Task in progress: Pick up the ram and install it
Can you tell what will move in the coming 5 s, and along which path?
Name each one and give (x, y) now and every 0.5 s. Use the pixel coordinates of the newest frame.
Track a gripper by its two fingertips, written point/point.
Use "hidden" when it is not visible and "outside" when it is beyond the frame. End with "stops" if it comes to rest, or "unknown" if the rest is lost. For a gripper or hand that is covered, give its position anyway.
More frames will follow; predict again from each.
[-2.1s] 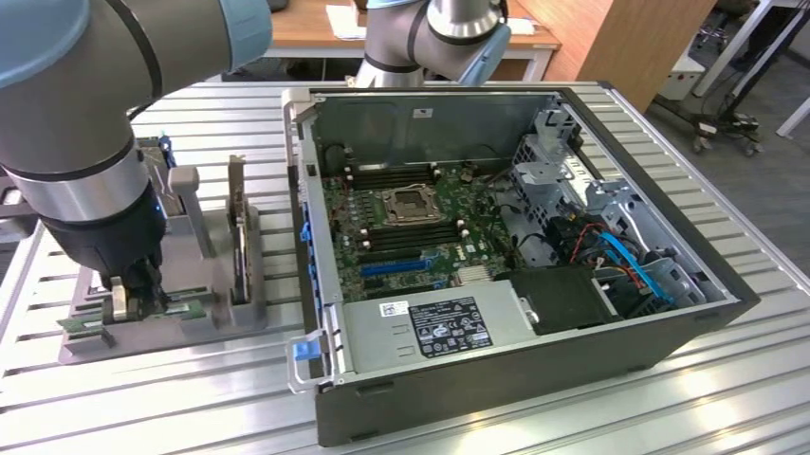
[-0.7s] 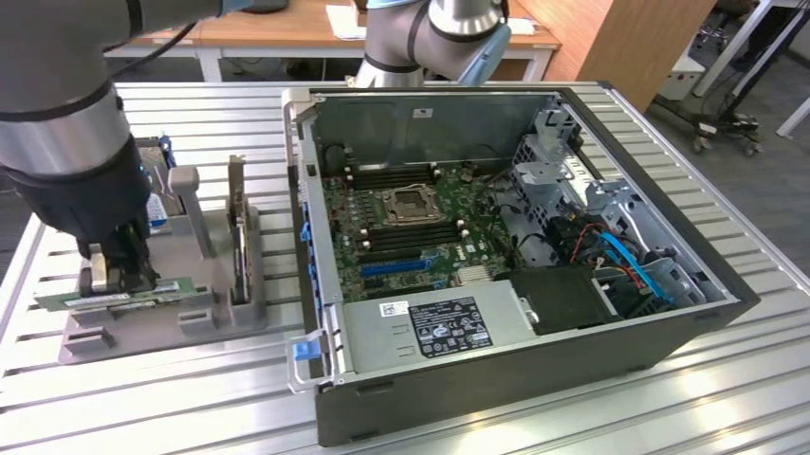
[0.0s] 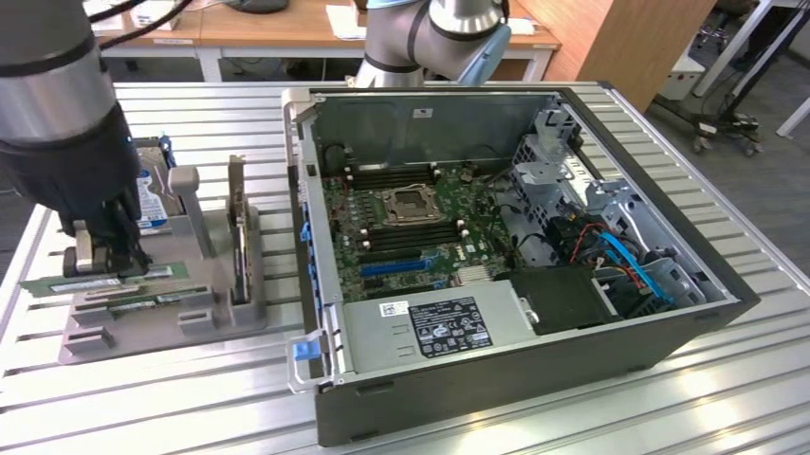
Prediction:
green RAM stick: (105, 279) (97, 269) (90, 258) (84, 247) (77, 235) (72, 225) (69, 219) (66, 214) (63, 210) stops
gripper: (135, 270)/(134, 271) (128, 259)/(128, 259) (121, 247)/(121, 247) (114, 234)/(114, 234) (107, 221)/(106, 221) (100, 209)/(100, 209) (96, 202)/(96, 202) (96, 202)/(96, 202) (93, 197)/(93, 198) (90, 191)/(90, 192) (90, 191)/(90, 192)

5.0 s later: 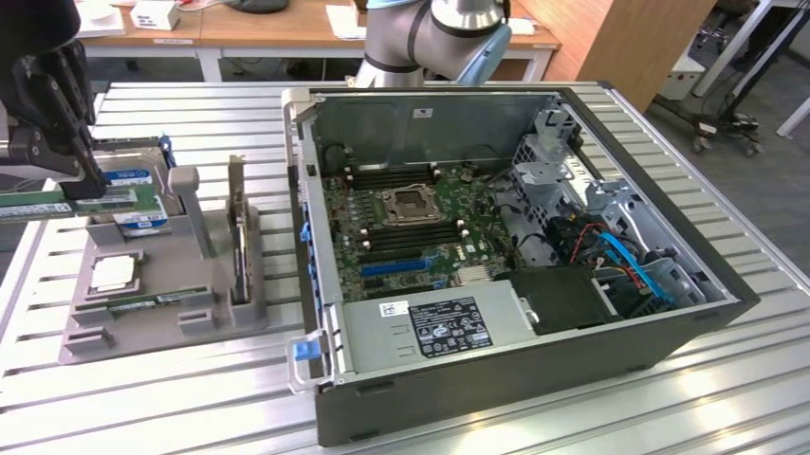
green RAM stick: (59, 205) (65, 203) (79, 203) (95, 202) (114, 200) (133, 198) (154, 197) (176, 195) (195, 194) (213, 193) (228, 191)
gripper: (90, 191)/(90, 192) (96, 191)/(96, 191) (110, 190)/(110, 190) (127, 189)/(127, 189) (148, 187)/(148, 188) (169, 186)/(169, 186) (189, 184)/(189, 185) (209, 183)/(209, 184) (230, 182)/(230, 182) (248, 181)/(248, 181) (261, 180)/(261, 180)

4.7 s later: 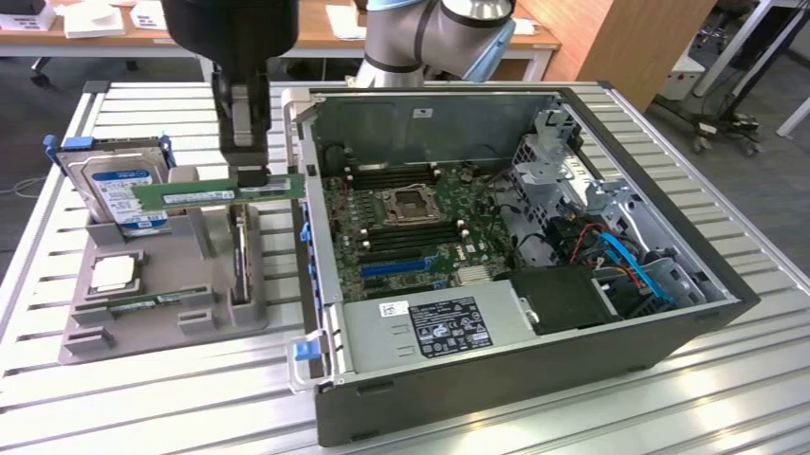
green RAM stick: (220, 192) (233, 191) (246, 190) (261, 189) (277, 188) (292, 187) (306, 186) (325, 185) (334, 183) (343, 182) (352, 182)
gripper: (254, 180)/(254, 181) (266, 179)/(266, 180) (280, 178)/(280, 179) (295, 177)/(295, 178) (308, 176)/(308, 177) (322, 176)/(322, 176) (338, 174)/(338, 175) (352, 173)/(353, 174) (363, 173)/(363, 173) (372, 172)/(372, 173) (381, 171)/(381, 172)

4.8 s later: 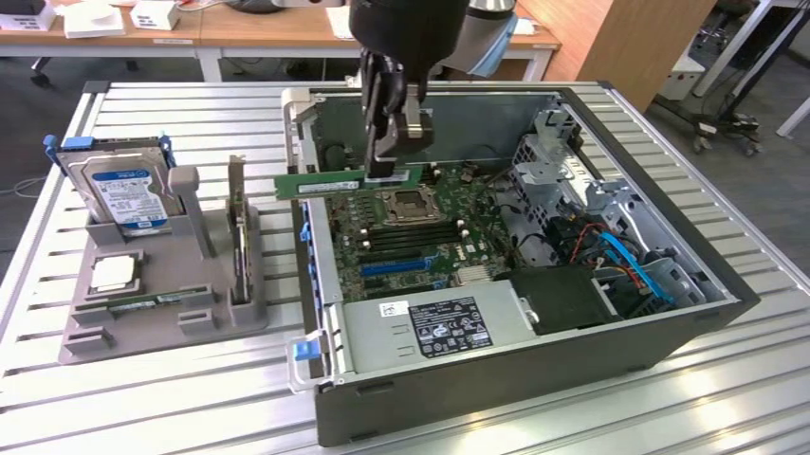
green RAM stick: (348, 182) (359, 181) (370, 181) (381, 180) (393, 179) (407, 178) (416, 177) (418, 177) (424, 177) (436, 176) (444, 175)
gripper: (378, 172)/(378, 172) (385, 171)/(385, 172) (390, 171)/(390, 171) (405, 170)/(405, 170) (421, 169)/(421, 169) (435, 168)/(435, 168) (446, 167)/(446, 167) (447, 167)/(447, 167) (449, 167)/(450, 167) (463, 166)/(463, 166) (476, 165)/(476, 166)

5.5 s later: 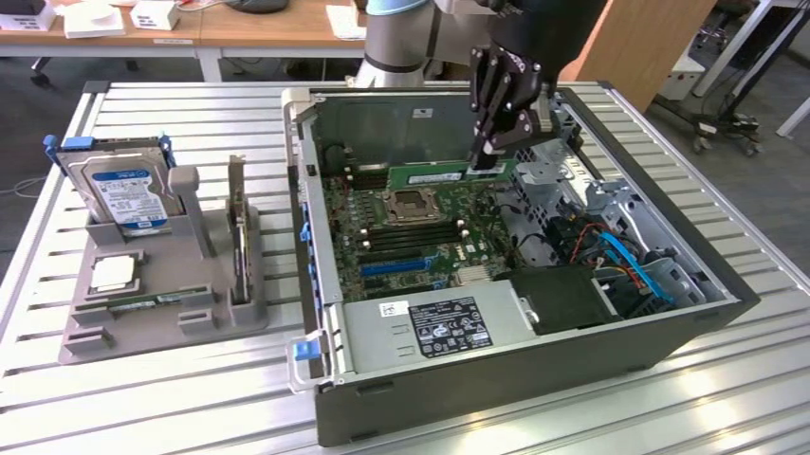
green RAM stick: (452, 174) (449, 170) (447, 164) (443, 157) (440, 150) (436, 143) (433, 136) (430, 131) stops
gripper: (478, 164)/(479, 165) (476, 159)/(476, 160) (472, 153)/(472, 153) (469, 146)/(469, 147) (465, 140)/(465, 140) (461, 133)/(461, 134) (457, 127)/(458, 127) (454, 121)/(454, 121) stops

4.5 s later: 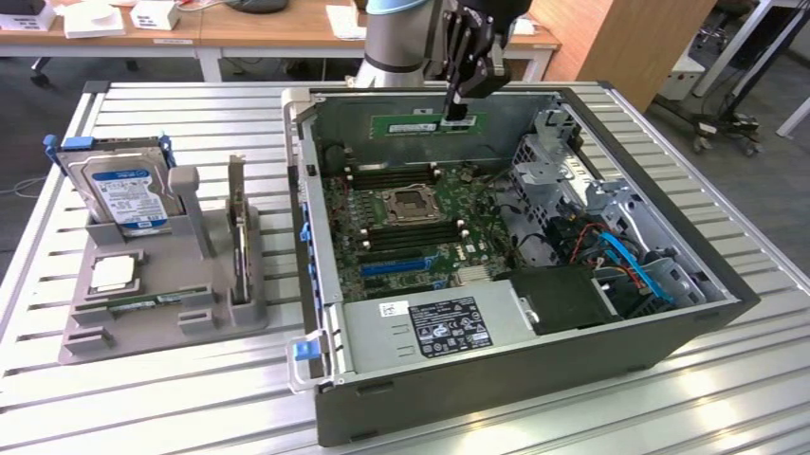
green RAM stick: (427, 126) (425, 131) (424, 136) (423, 142) (423, 145) stops
gripper: (451, 116)/(451, 116) (450, 119)/(450, 119) (449, 125)/(449, 126) (447, 132)/(448, 132) (446, 136)/(447, 136) stops

